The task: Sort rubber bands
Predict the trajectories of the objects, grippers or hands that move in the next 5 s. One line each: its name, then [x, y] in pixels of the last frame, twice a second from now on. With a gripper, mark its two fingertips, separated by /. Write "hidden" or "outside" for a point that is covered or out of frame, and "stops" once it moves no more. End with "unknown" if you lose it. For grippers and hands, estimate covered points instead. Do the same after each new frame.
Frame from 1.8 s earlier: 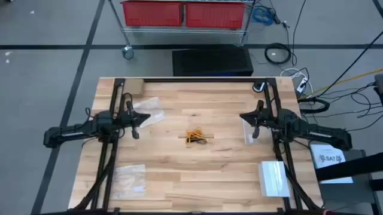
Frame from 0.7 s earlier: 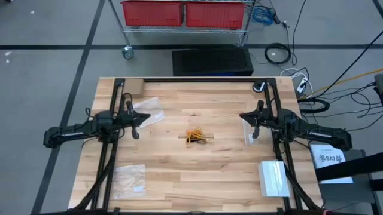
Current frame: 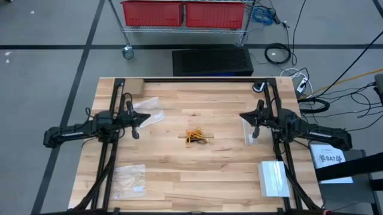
small clear plastic bag: [257, 131] [257, 131] [257, 131] [257, 131] [257, 131] [257, 131] [257, 131] [254, 129] [243, 123] [225, 117] [210, 115]
robot's right gripper: [239, 114]/[239, 114] [241, 111]/[241, 111] [240, 111]/[240, 111] [239, 108]/[239, 108] [243, 114]/[245, 113] [244, 126]/[248, 124] [241, 128]/[246, 126] [245, 126]/[245, 126] [224, 118]/[224, 118] [213, 115]/[213, 115] [207, 112]/[207, 112]

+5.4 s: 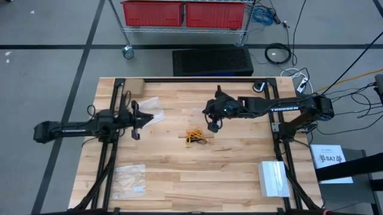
small clear plastic bag: [203, 115] [199, 119] [199, 121] [199, 122] stops
robot's left gripper: [155, 116]/[155, 119] [175, 114]/[175, 119] [189, 116]/[189, 121] [192, 117]/[191, 122] [192, 122]/[192, 122] [192, 122]/[192, 122] [192, 122]/[192, 122] [191, 119]/[191, 119] stops
robot's right gripper: [203, 112]/[203, 112] [200, 117]/[200, 117] [201, 120]/[201, 120] [202, 120]/[202, 120] [202, 122]/[202, 122] [198, 124]/[198, 118] [192, 122]/[193, 120] [196, 124]/[196, 123] [204, 126]/[204, 125] [213, 126]/[213, 125] [219, 129]/[219, 129]

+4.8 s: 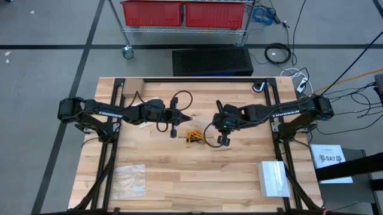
robot's right gripper: [218, 128]/[218, 128] [219, 130]/[220, 126] [203, 120]/[203, 120] [201, 121]/[201, 121] [201, 124]/[201, 124] [201, 120]/[201, 120] [200, 125]/[200, 125] [197, 123]/[197, 123] [195, 123]/[195, 123] [193, 123]/[193, 123] [189, 124]/[190, 123]

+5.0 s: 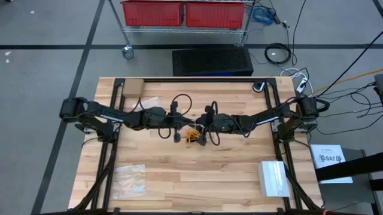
small clear plastic bag: [197, 127] [197, 126] [197, 126] [198, 126] [199, 121] [200, 115] stops
robot's left gripper: [194, 121]/[194, 121] [194, 122]/[194, 122] [194, 122]/[194, 122] [194, 121]/[194, 121] [190, 114]/[190, 114] [187, 107]/[187, 107] stops
robot's right gripper: [189, 124]/[190, 123] [188, 127]/[190, 122] [188, 119]/[188, 119] [195, 121]/[195, 121] [202, 127]/[203, 123] [204, 140]/[206, 136] [204, 139]/[206, 135] [203, 136]/[203, 136] [204, 139]/[206, 135] [204, 140]/[205, 136] [201, 134]/[201, 134]

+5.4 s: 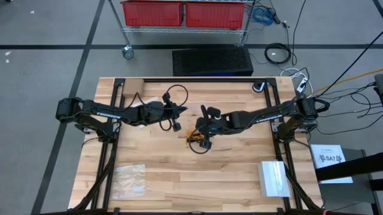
small clear plastic bag: [199, 113] [199, 113] [199, 113] [199, 113] [199, 113] [199, 113] [199, 113] [199, 116] [200, 121] stops
tan rubber band: [195, 133] [195, 132] [196, 131] [200, 132] [202, 133] hidden hidden [211, 128] [207, 119] [205, 113] [205, 113]
orange rubber bands: [196, 135] [196, 135] [197, 134] [200, 135] [203, 136] [207, 138] stops
robot's left gripper: [187, 108]/[187, 108] [187, 108]/[187, 108] [187, 108]/[187, 108] [186, 108]/[186, 108] [186, 108]/[186, 108] [186, 108]/[186, 108] [186, 109]/[186, 109] [187, 110]/[187, 110] [189, 115]/[189, 115] stops
robot's right gripper: [199, 128]/[199, 128] [198, 125]/[198, 125] [198, 122]/[198, 122] [204, 115]/[204, 115] [209, 126]/[209, 126] [209, 147]/[209, 147] [213, 141]/[213, 141] [213, 130]/[213, 130] [207, 115]/[207, 115] [206, 110]/[206, 110] [206, 109]/[206, 109]

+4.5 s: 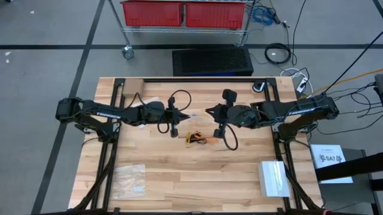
tan rubber band: [205, 113] [205, 113] [205, 113] [205, 113] [205, 113] [205, 112] [205, 112] [205, 116] [202, 123] stops

